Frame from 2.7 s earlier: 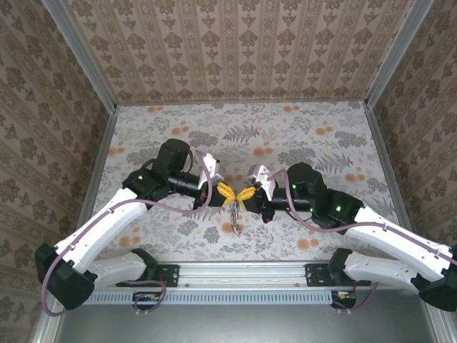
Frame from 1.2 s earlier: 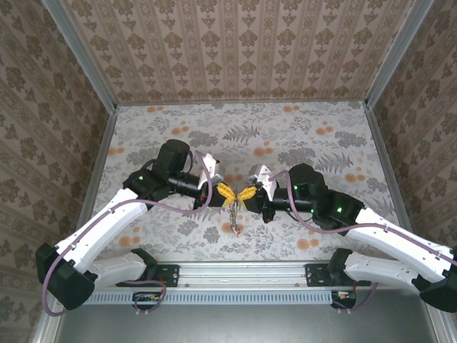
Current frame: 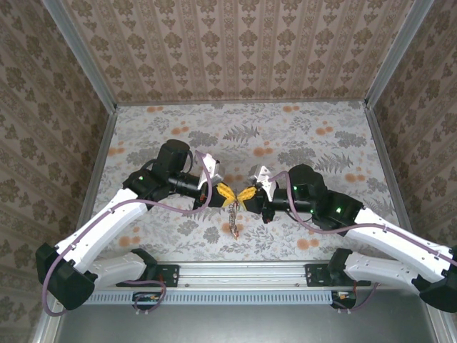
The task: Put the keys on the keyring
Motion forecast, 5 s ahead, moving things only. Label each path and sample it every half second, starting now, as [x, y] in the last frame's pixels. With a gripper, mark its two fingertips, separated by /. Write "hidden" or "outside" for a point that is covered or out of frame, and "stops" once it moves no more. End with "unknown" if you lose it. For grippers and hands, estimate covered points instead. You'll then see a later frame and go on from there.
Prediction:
robot's right gripper: [238, 198]/[238, 198] [238, 198]/[238, 198] [236, 198]/[236, 198] [235, 198]/[235, 198] [233, 199]/[233, 199] [233, 201]/[233, 200] [234, 201]/[234, 201] [235, 202]/[235, 202] [235, 204]/[235, 204] [236, 207]/[236, 206] [244, 215]/[246, 204]

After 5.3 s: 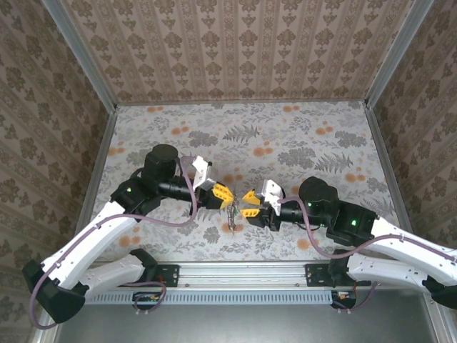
metal keyring with coiled chain: [231, 216] [232, 217] [233, 218] [232, 219] [231, 225] [237, 219] [243, 214] [240, 215] [237, 218] stops
robot's left gripper: [233, 199]/[233, 199] [234, 203]/[234, 203] [234, 203]/[234, 203] [233, 203]/[233, 203] [233, 202]/[233, 202] [234, 202]/[234, 202] [229, 196]/[229, 204] [231, 191]/[231, 201] [239, 193]/[238, 202] [240, 201]/[240, 201] [243, 200]/[243, 200]
robot's right gripper: [240, 210]/[243, 200] [234, 210]/[236, 201] [237, 209]/[240, 197] [234, 207]/[236, 201] [235, 205]/[235, 203] [235, 204]/[235, 204] [243, 195]/[243, 195] [247, 200]/[247, 200] [243, 202]/[243, 202] [242, 202]/[242, 202] [244, 203]/[245, 199]

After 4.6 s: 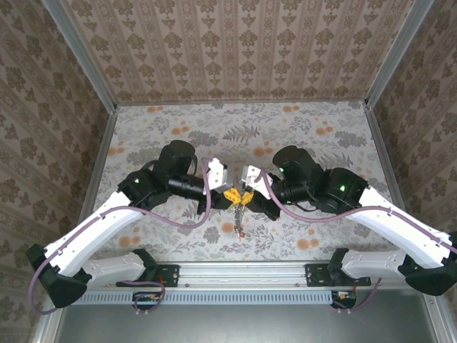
robot's left gripper: [240, 201]/[240, 201] [244, 200]/[244, 200] [244, 196]/[244, 198] [239, 191]/[239, 199] [240, 197]/[240, 197] [242, 200]/[242, 200] [242, 196]/[242, 196] [241, 189]/[242, 195] [241, 195]/[241, 195] stops
robot's right gripper: [242, 203]/[243, 202] [245, 203]/[246, 198] [246, 197]/[246, 197] [246, 196]/[246, 196] [244, 198]/[244, 198] [244, 201]/[244, 198] [245, 197]/[245, 197] [243, 195]/[243, 195] stops

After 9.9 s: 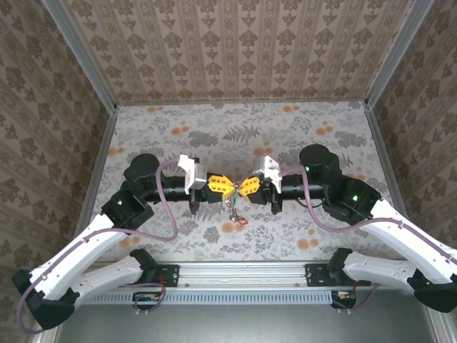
metal keyring with coiled chain: [233, 207] [236, 209] [239, 211] [238, 210] [240, 212] [241, 213] [240, 213] [235, 213] [230, 213] [230, 212] [242, 215]
green-headed key: [233, 197] [236, 198] [239, 199] [240, 200] [239, 200] [240, 200] [240, 201] [237, 204] [235, 204] [237, 203] [245, 203]
robot's right gripper: [239, 190]/[239, 190] [238, 193]/[239, 185] [245, 195]/[248, 180] [239, 190]/[240, 182] [239, 190]/[239, 190] [240, 192]/[240, 192] [239, 194]/[239, 194] [240, 196]/[240, 196] [238, 199]/[238, 196] [239, 197]/[239, 195] [242, 193]/[243, 185]

